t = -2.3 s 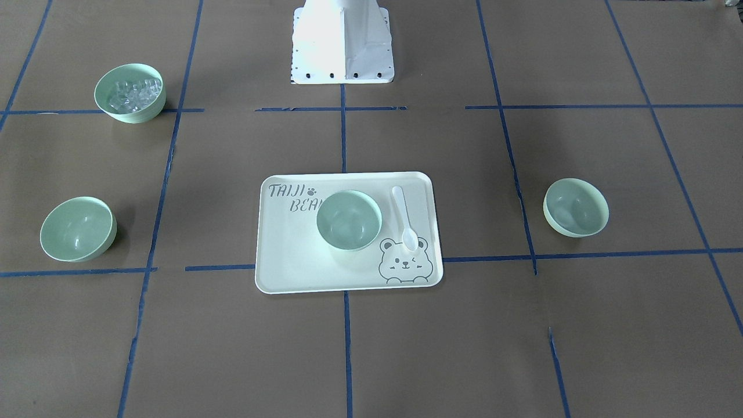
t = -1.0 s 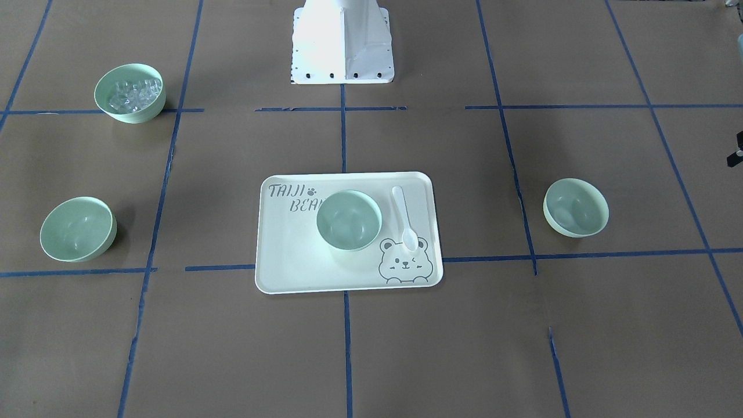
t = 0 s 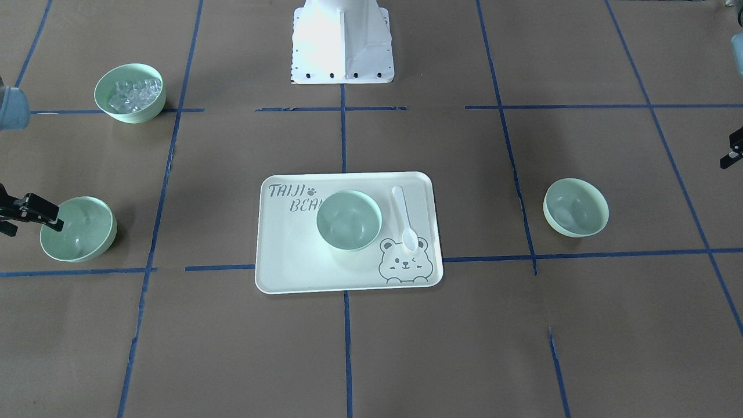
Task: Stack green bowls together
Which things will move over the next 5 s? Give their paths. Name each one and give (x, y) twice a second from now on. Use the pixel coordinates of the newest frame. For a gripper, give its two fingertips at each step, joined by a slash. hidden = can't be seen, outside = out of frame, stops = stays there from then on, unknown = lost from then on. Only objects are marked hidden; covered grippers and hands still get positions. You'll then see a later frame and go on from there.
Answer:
empty green bowl: (78, 229) (85, 229) (178, 210) (275, 192) (328, 186) (340, 196) (349, 206) (351, 215) stops
empty green bowl: (576, 208) (576, 208) (576, 208) (576, 208) (576, 208) (576, 208) (576, 208) (576, 208) (576, 208) (576, 208) (553, 207)
robot's left gripper: outside/(726, 168) outside/(726, 167) outside/(725, 166) outside/(725, 165) outside/(725, 165) outside/(725, 165) outside/(726, 165) outside/(725, 165) (710, 189)/(667, 175) (636, 202)/(599, 193) (608, 210)/(581, 204)
robot's right gripper: (68, 231)/(28, 235) (63, 232)/(51, 234) (120, 220)/(118, 220) (261, 196)/(259, 196) (313, 194)/(311, 194) (319, 201)/(318, 201) (321, 205)/(319, 205) (333, 212)/(317, 211) (316, 213)/(274, 210) (232, 207)/(190, 205) (222, 206)/(181, 204)

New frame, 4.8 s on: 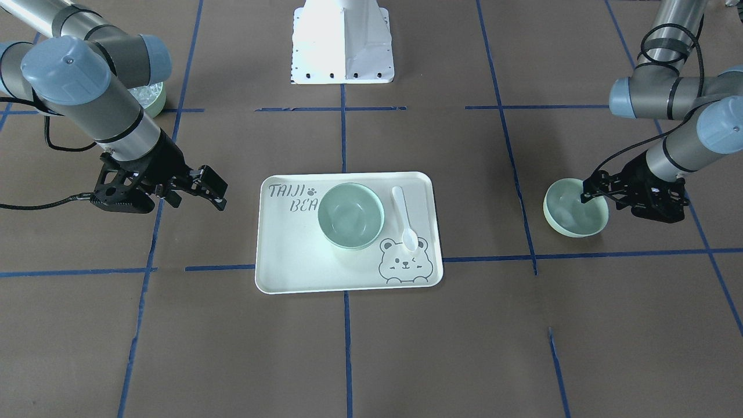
empty green bowl: (576, 208) (518, 207) (460, 206) (412, 206) (377, 208) (350, 209) stops
robot's left gripper: (618, 208)/(584, 201) (593, 210)/(584, 208) (535, 220)/(533, 219) (407, 207)/(405, 207) (382, 207)/(380, 207) (378, 208)/(375, 208) (403, 215)/(364, 212) (509, 209)/(465, 198) (700, 213)/(647, 197) outside outside
robot's right gripper: (223, 206)/(182, 204) (222, 206)/(181, 204) (215, 202)/(174, 200) (192, 198)/(151, 196) (190, 197)/(149, 196) (190, 198)/(149, 196) (187, 198)/(146, 196) (103, 206)/(58, 207) outside outside outside

